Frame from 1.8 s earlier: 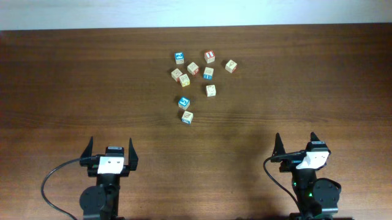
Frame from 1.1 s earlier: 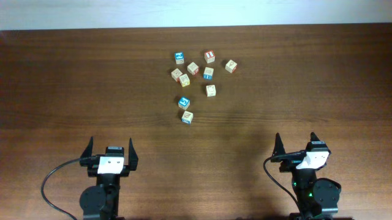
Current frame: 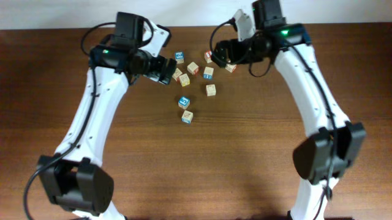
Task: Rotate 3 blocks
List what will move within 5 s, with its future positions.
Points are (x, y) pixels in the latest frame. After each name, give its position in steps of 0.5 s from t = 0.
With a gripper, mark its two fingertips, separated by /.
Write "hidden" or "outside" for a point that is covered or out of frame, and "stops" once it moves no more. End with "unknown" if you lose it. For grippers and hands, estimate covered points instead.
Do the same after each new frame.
wooden block with blue side: (208, 73) hidden (212, 114) (212, 128) (213, 137) stops
wooden block with leaf picture: (187, 117) (187, 117) (187, 117) (187, 117) (190, 122) (194, 128) (199, 134) (200, 136) stops
blue number 5 block: (184, 103) (184, 103) (184, 103) (184, 103) (184, 103) (184, 103) (184, 103) (190, 123) (190, 134) stops
robot's left gripper: (147, 57)/(174, 69) (108, 85)/(137, 77) stops
robot's right gripper: (211, 56)/(236, 53) (204, 72)/(214, 73) (214, 77)/(221, 77) (207, 131)/(220, 130) (176, 118)/(189, 117) (194, 135)/(202, 134) (176, 94)/(192, 94) (185, 114)/(192, 114) (184, 127)/(196, 125) (238, 103)/(255, 103) (199, 138)/(211, 137)

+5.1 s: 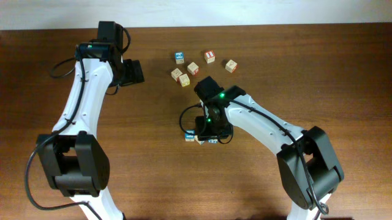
wooden block with blue side: (213, 137) (213, 137) (213, 137) (213, 137) (213, 137) (213, 137) (207, 136) hidden hidden hidden (203, 135)
robot's right gripper: (200, 139)/(212, 137) (210, 139)/(220, 136) (195, 138)/(206, 135) (196, 138)/(205, 132) (200, 135)/(206, 133) (194, 134)/(207, 133) (215, 135)/(224, 135) (203, 136)/(213, 136) (196, 145)/(204, 144) (196, 142)/(204, 141) (227, 93)/(233, 93)

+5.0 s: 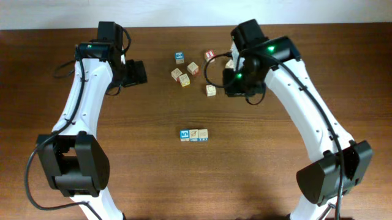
robot's left gripper: (113, 87)/(142, 79) (157, 105)/(157, 105) (175, 131)/(175, 131) (183, 131)/(183, 131) stops
robot's right gripper: (227, 93)/(233, 93) (256, 107)/(260, 107) (222, 124)/(223, 124) (212, 132)/(212, 132) (213, 133)/(214, 133) (214, 134)/(214, 134) (216, 135)/(216, 135) (213, 136)/(213, 136) (212, 135)/(212, 135) stops

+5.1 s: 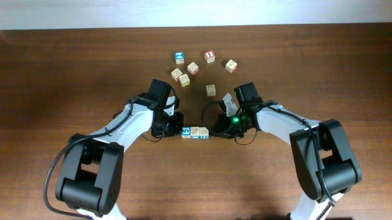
wooden block with blue side: (204, 133) (200, 130) (195, 128) (190, 125) (182, 122) stops
wooden block with leaf picture: (195, 133) (191, 131) (187, 129) (183, 127) stops
blue number 5 block: (186, 133) (182, 131) (179, 131) (177, 130) (182, 130) stops
robot's left gripper: (182, 131)/(182, 131) (177, 130)/(177, 130) (175, 131)/(175, 131) (171, 131)/(171, 131) (176, 130)/(176, 130) (167, 124)/(167, 124) (127, 84)/(159, 86) (127, 84)/(159, 86) (127, 84)/(159, 86) (127, 84)/(159, 86) (106, 89)/(143, 90)
robot's right gripper: (210, 133)/(210, 133) (205, 132)/(205, 132) (201, 129)/(201, 129) (193, 125)/(193, 125) (184, 122)/(184, 122) (183, 117)/(185, 117) (275, 107)/(317, 99) (305, 119)/(350, 111) (274, 136)/(306, 132) stops

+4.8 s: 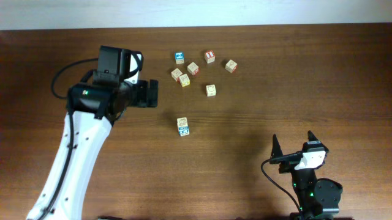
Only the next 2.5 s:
robot's left gripper: (122, 88)/(155, 90) (100, 114)/(137, 121) (104, 133)/(138, 140) stops

